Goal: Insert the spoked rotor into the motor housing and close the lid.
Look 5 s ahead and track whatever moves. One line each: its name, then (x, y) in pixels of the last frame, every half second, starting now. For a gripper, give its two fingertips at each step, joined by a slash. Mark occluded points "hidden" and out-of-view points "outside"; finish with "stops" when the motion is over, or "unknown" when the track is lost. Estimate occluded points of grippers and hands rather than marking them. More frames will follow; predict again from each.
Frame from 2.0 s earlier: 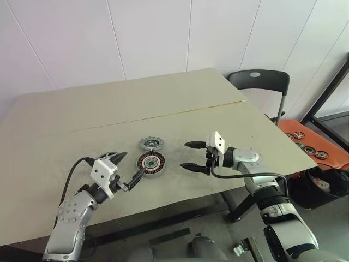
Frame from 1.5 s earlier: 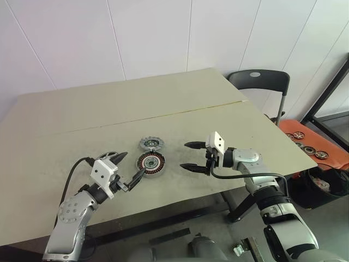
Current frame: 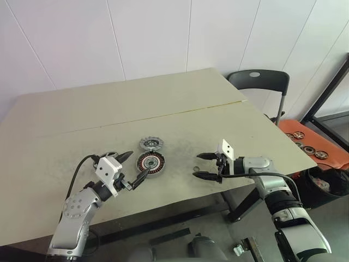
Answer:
small metal ring: (196, 169) (196, 169) (192, 167) (177, 149) (151, 156) (152, 160) stops
left gripper: (133, 151)/(151, 168) (133, 153)/(150, 169) (131, 153)/(149, 169) (129, 153)/(147, 169) (127, 157)/(145, 172) stops
right gripper: (196, 156)/(192, 174) (196, 157)/(191, 175) (190, 160)/(187, 171) (174, 146)/(173, 152) (149, 152)/(147, 158) (149, 157)/(148, 163) stops

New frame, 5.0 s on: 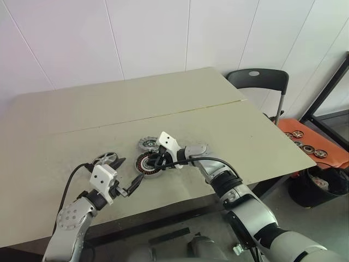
left gripper: (126, 158)/(144, 174) (126, 158)/(144, 174) (126, 158)/(145, 174) (127, 158)/(146, 174) (128, 158)/(146, 174) (128, 158)/(146, 174) (128, 158)/(146, 174) (127, 159)/(145, 175) (127, 159)/(145, 175) (122, 155)/(140, 168) (116, 156)/(127, 164)
right gripper: (148, 157)/(147, 163) (146, 159)/(145, 165) (146, 159)/(145, 165) (149, 153)/(146, 168) (148, 156)/(147, 162) (148, 157)/(147, 163) (147, 157)/(145, 167) (148, 153)/(146, 157) (148, 155)/(147, 164) (145, 153)/(145, 157) (152, 142)/(152, 144)

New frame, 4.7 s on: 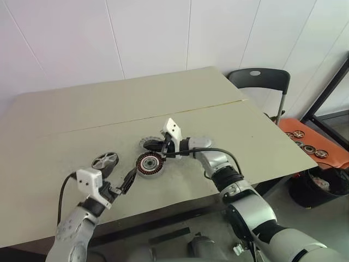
spoked rotor: (106, 161) (109, 158) (110, 157) (113, 154) (130, 153) (145, 154) (151, 156) (153, 157) (156, 159) stops
left gripper: (118, 158)/(136, 168) (115, 155)/(121, 161) (110, 155)/(110, 159) (110, 153)/(110, 157) (126, 151)/(126, 155) (141, 153)/(141, 156) (147, 154)/(147, 157) (149, 152)/(150, 156) (148, 148)/(149, 154) (139, 146)/(139, 150) (126, 137)/(121, 141)
right gripper: (143, 144)/(143, 146) (157, 141)/(157, 143) (163, 140)/(163, 142) (163, 140)/(163, 142) (172, 149)/(172, 152) (178, 156)/(178, 158) (178, 155)/(178, 158) (177, 154)/(177, 157) (176, 153)/(176, 156) (173, 153)/(173, 155) (167, 152)/(167, 154)

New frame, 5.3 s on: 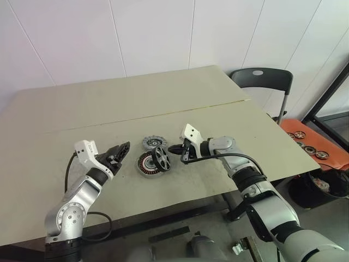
spoked rotor: (161, 159) (161, 159) (159, 158) (158, 157) (156, 158) (154, 158) (152, 158) (151, 159) (150, 156) (149, 156) (151, 159)
left gripper: (129, 142)/(121, 146) (130, 143)/(120, 146) (134, 146)/(124, 149) (136, 148)/(125, 151) (129, 152)/(127, 156) (121, 157)/(128, 163) (116, 161)/(129, 168) (116, 163)/(129, 170) (117, 165)/(130, 171) (117, 167)/(130, 173) (119, 167)/(132, 174)
right gripper: (168, 148)/(168, 150) (165, 151)/(164, 154) (164, 151)/(161, 161) (161, 151)/(159, 159) (158, 151)/(158, 160) (154, 151)/(156, 162) (152, 151)/(155, 163) (150, 152)/(153, 164) (149, 149)/(153, 161) (149, 149)/(153, 160) (152, 152)/(156, 163)

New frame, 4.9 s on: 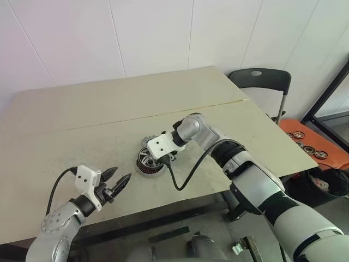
left gripper: (118, 167)/(131, 174) (119, 167)/(133, 174) (122, 166)/(136, 173) (124, 167)/(138, 173) (125, 167)/(138, 174) (128, 168)/(141, 175) (126, 168)/(139, 175) (120, 168)/(133, 173) stops
right gripper: (152, 152)/(155, 162) (153, 154)/(156, 165) (151, 150)/(154, 160) (151, 152)/(154, 163) (151, 153)/(154, 164) (148, 152)/(152, 164) (139, 132)/(138, 145) (145, 148)/(144, 154) (145, 157)/(144, 160) (148, 164)/(148, 167) (150, 162)/(151, 167)

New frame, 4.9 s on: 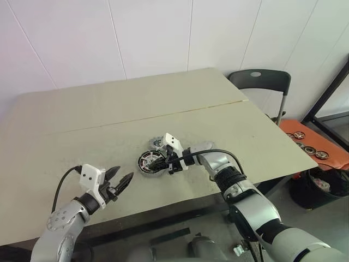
spoked rotor: (152, 162) (151, 162) (151, 162) (154, 156) (156, 154) (156, 159) (156, 164) (157, 164) stops
motor housing with copper coils: (152, 164) (151, 164) (151, 164) (154, 158) (156, 155) (156, 160) (156, 165) (157, 165) (157, 165) (158, 166) (160, 166)
gray round motor lid: (161, 144) (160, 144) (161, 144) (174, 150) (183, 155) (183, 159) (184, 162) (184, 159) (181, 154) (177, 150) (171, 143)
left gripper: (121, 166)/(134, 172) (122, 165)/(135, 174) (121, 166)/(135, 174) (124, 166)/(137, 174) (125, 166)/(139, 174) (127, 169)/(140, 177) (128, 171)/(141, 180) (131, 174)/(143, 183) (134, 176)/(146, 185) stops
right gripper: (148, 164)/(148, 167) (160, 153)/(165, 168) (156, 160)/(166, 176) (162, 155)/(173, 171) (165, 152)/(176, 167) (162, 151)/(168, 163) (159, 151)/(160, 159) (174, 163)/(173, 167) (179, 160)/(178, 163) (182, 153)/(183, 157) (175, 146)/(177, 149)

